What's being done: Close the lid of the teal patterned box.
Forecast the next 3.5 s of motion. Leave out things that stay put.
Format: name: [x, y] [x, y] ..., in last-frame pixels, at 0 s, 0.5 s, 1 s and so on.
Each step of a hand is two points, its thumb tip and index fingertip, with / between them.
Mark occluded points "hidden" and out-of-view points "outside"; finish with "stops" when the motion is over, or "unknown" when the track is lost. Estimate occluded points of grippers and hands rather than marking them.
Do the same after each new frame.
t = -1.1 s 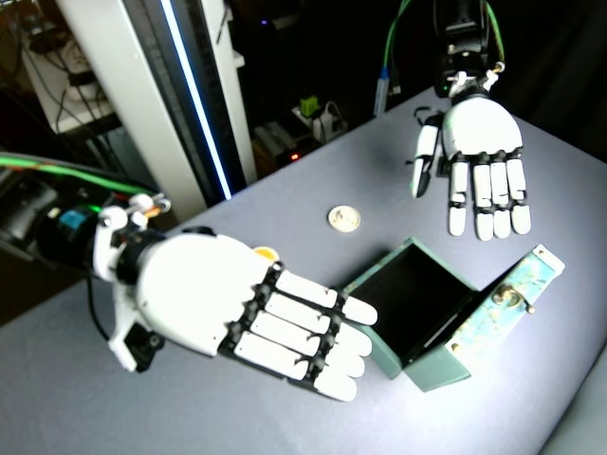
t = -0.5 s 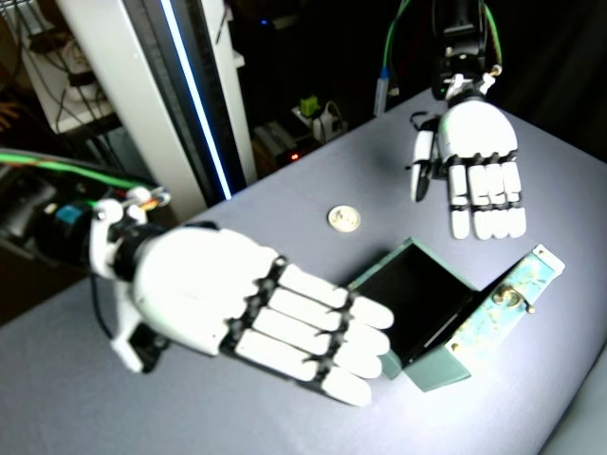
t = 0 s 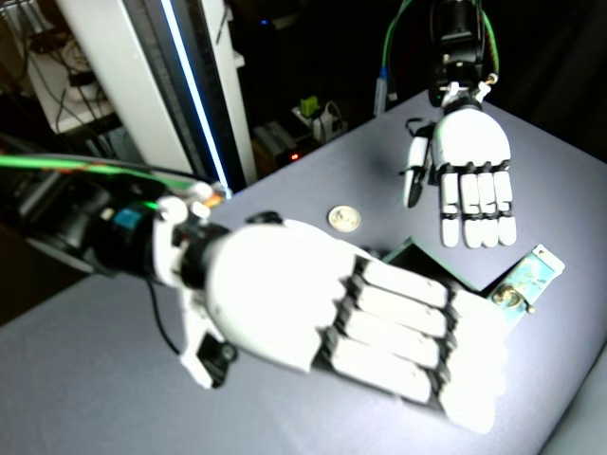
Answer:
teal patterned box: [450, 312] [450, 312] [444, 308] [437, 304] [430, 299] [426, 297] stops
left robot hand: [390, 282]/[504, 324] [436, 313]/[546, 368] [431, 308]/[523, 358] [412, 293]/[483, 336] [393, 279]/[444, 314] [378, 276]/[416, 304] [367, 282]/[398, 306] [362, 282]/[393, 307]
right robot hand: [408, 206]/[450, 246] [403, 211]/[445, 253] [402, 211]/[441, 251] [402, 209]/[437, 248] [402, 208]/[433, 244] [396, 202]/[420, 235] [390, 191]/[414, 226] [385, 182]/[410, 219]

